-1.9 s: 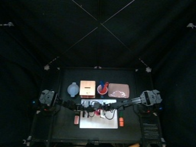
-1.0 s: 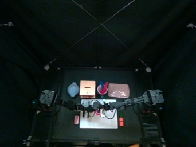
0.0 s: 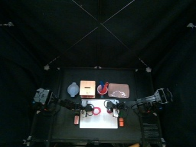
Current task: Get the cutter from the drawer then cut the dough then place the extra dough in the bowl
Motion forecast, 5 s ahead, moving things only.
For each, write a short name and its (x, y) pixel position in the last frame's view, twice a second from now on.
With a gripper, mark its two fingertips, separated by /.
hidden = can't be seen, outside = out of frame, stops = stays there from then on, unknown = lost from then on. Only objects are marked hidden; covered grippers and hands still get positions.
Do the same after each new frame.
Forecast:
pink dough ring: (96, 111) (96, 111) (96, 111) (96, 111) (96, 111) (96, 111) (96, 111) (96, 110) (96, 110) (96, 110) (93, 105)
left gripper: (93, 111)/(93, 109) (93, 111)/(93, 109) (94, 111)/(94, 108) (95, 111)/(94, 106) (93, 110)/(93, 106) (93, 110)/(93, 107) (94, 110)/(94, 108) (94, 110)/(94, 108) (94, 109)/(94, 108) (93, 109)/(93, 108) (91, 104)/(91, 103)

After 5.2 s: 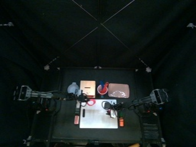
pink dough ring: (91, 102) (78, 90) (74, 90) (72, 89) stops
left gripper: (89, 101)/(89, 99) (76, 89)/(76, 88) (73, 90)/(73, 88) (71, 89)/(70, 87) (71, 87)/(71, 86) (73, 88)/(71, 85) (74, 88)/(71, 84) (74, 88)/(71, 84) (74, 88)/(71, 84) (74, 88)/(71, 84) (75, 89)/(72, 85)
right gripper: (106, 106)/(106, 114) (106, 106)/(106, 114) (105, 107)/(105, 114) (102, 108)/(102, 116) stops

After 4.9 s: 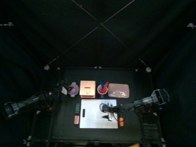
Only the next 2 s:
left gripper: (74, 88)/(71, 84) (77, 94)/(77, 88) (82, 103)/(81, 96) (85, 104)/(84, 98) (86, 105)/(85, 98)
right gripper: (101, 109)/(102, 117) (100, 106)/(101, 112) (101, 105)/(102, 110) stops

